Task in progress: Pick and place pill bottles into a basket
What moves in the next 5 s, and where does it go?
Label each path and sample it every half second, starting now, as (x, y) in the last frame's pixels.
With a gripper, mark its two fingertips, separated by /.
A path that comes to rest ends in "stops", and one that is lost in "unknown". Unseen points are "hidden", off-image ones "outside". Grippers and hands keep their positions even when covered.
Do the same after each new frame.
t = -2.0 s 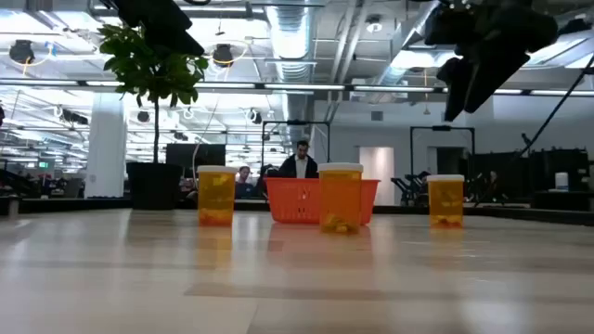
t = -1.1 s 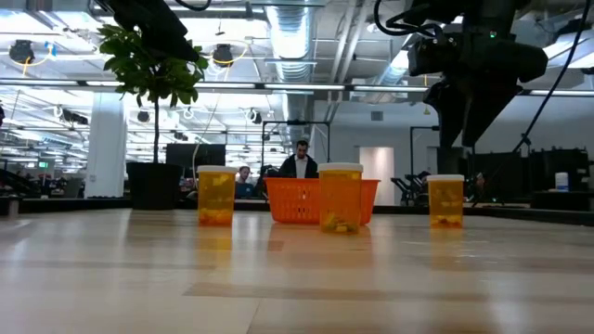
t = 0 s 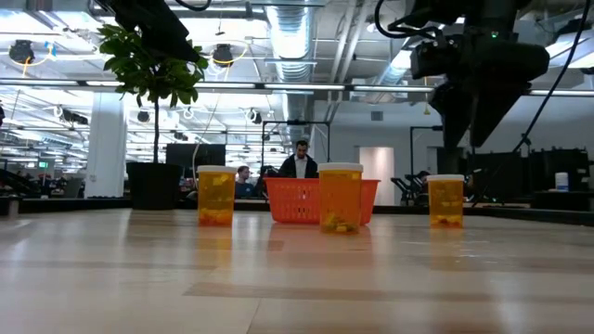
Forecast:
amber pill bottle with white cap: (445, 201) (447, 201) (447, 201) (447, 201) (447, 201) (447, 201) (447, 201) (431, 183) (405, 154) (378, 125) (355, 127)
robot's left gripper: (199, 60)/(189, 39) (199, 61)/(188, 40) (194, 66)/(183, 46) stops
robot's right gripper: (472, 147)/(448, 152) (471, 183)/(440, 180) (459, 200)/(429, 194) (464, 208)/(435, 201) (464, 207)/(440, 202) (465, 207)/(441, 202) (461, 206)/(445, 203) (457, 196)/(440, 193) (427, 153)/(412, 154) (394, 118)/(379, 120) (364, 126)/(351, 126)

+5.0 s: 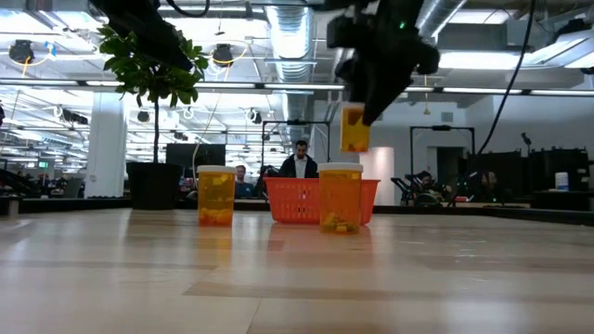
amber pill bottle with white cap: (355, 127) (342, 146) (334, 164) hidden hidden hidden hidden hidden hidden hidden hidden
robot's left gripper: (192, 69)/(180, 49) (192, 69)/(181, 49) (192, 69)/(181, 49) (191, 69)/(181, 49) (191, 69)/(180, 49) (191, 69)/(180, 49) (191, 69)/(180, 49) (192, 69)/(181, 49) (202, 65)/(198, 48) (201, 68)/(201, 52) (187, 76)/(183, 60)
robot's right gripper: (364, 126)/(351, 126) (351, 143)/(337, 143) (346, 163)/(331, 164) (353, 185)/(338, 185) (358, 185)/(339, 185) (358, 179)/(339, 178) (358, 171)/(338, 171) (347, 123)/(333, 128) (360, 85)/(359, 94) (346, 111)/(350, 117) (347, 127)/(348, 135)

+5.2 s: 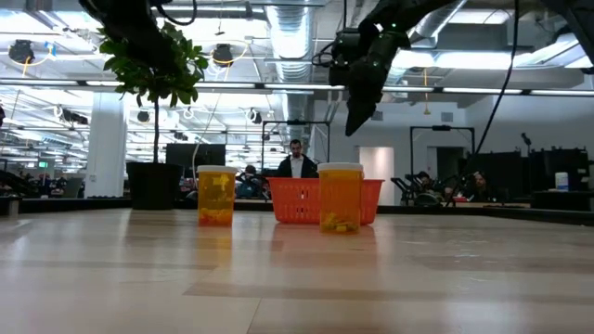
robot's left gripper: (181, 75)/(175, 60) (178, 76)/(170, 62) (178, 76)/(170, 61) (174, 77)/(165, 62) (171, 79)/(162, 64) (170, 79)/(161, 63) (170, 79)/(162, 63) (169, 80)/(160, 65) (169, 80)/(160, 65) (168, 81)/(158, 64) (165, 77)/(151, 59)
robot's right gripper: (347, 129)/(347, 135) (348, 129)/(347, 135) (350, 146)/(347, 151) (352, 165)/(349, 169) (351, 173)/(348, 175) (361, 188)/(355, 189) (353, 188)/(348, 188) (353, 188)/(349, 188) (356, 186)/(352, 186) (345, 172)/(342, 173) (333, 149)/(330, 151)

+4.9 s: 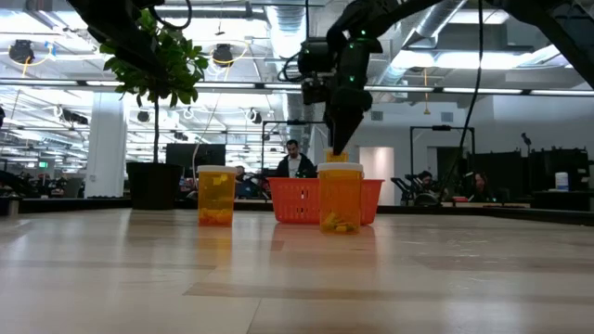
amber pill bottle with white cap: (336, 167) (324, 147) (316, 139) (308, 135) (300, 133) (302, 147) (305, 161) (310, 175) (309, 175) (307, 205) (307, 205)
robot's right gripper: (335, 154)/(332, 156) (323, 132)/(318, 134) (322, 126)/(314, 129) (312, 116)/(301, 120) (306, 116)/(296, 119) (307, 129)/(298, 131) (311, 145)/(301, 146) (316, 161)/(306, 161) (315, 161)/(303, 161) (313, 160)/(299, 159) (321, 142)/(309, 142)

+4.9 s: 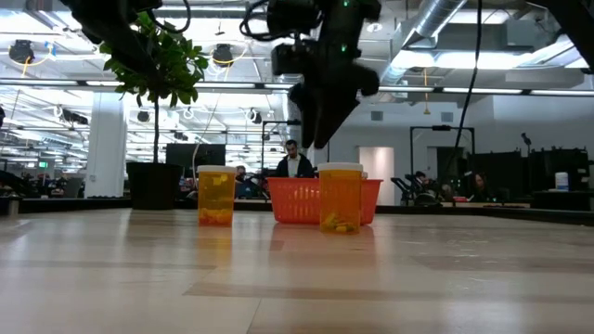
robot's left gripper: (160, 81)/(146, 62) (174, 85)/(153, 65) (163, 88)/(137, 66) (166, 81)/(142, 64) (164, 82)/(139, 64) (162, 81)/(137, 61) stops
robot's right gripper: (317, 148)/(306, 147) (369, 120)/(358, 125) (395, 104)/(385, 112) (353, 89)/(348, 101) (342, 94)/(332, 108) (336, 118)/(323, 126) (348, 138)/(333, 141) (339, 138)/(325, 141) (345, 151)/(330, 154) (354, 174)/(337, 173) (353, 205)/(334, 199)

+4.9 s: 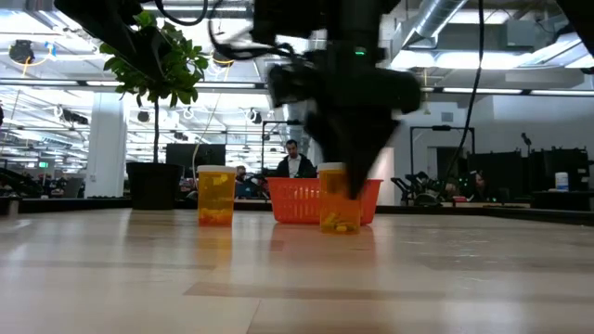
amber pill bottle with white cap: (340, 199) (340, 199) (340, 199) (319, 166) (313, 146) (321, 141) (335, 150) (338, 165) (344, 179) (342, 193) (342, 193)
robot's left gripper: (160, 80)/(134, 58) (159, 81)/(133, 59) (159, 81)/(133, 59) (159, 81)/(133, 59) (159, 81)/(134, 60) (159, 81)/(134, 60) (159, 81)/(133, 60) (159, 81)/(133, 60) (158, 81)/(133, 59) (162, 80)/(136, 58) (185, 76)/(160, 58)
robot's right gripper: (356, 198)/(337, 193) (347, 203)/(331, 198) (345, 200)/(335, 199) (323, 162)/(316, 166) (311, 129)/(308, 135) (323, 140)/(321, 143) (338, 144)/(333, 149) (342, 161)/(337, 164) (349, 171)/(342, 174) (347, 163)/(341, 167) (339, 117)/(338, 124)

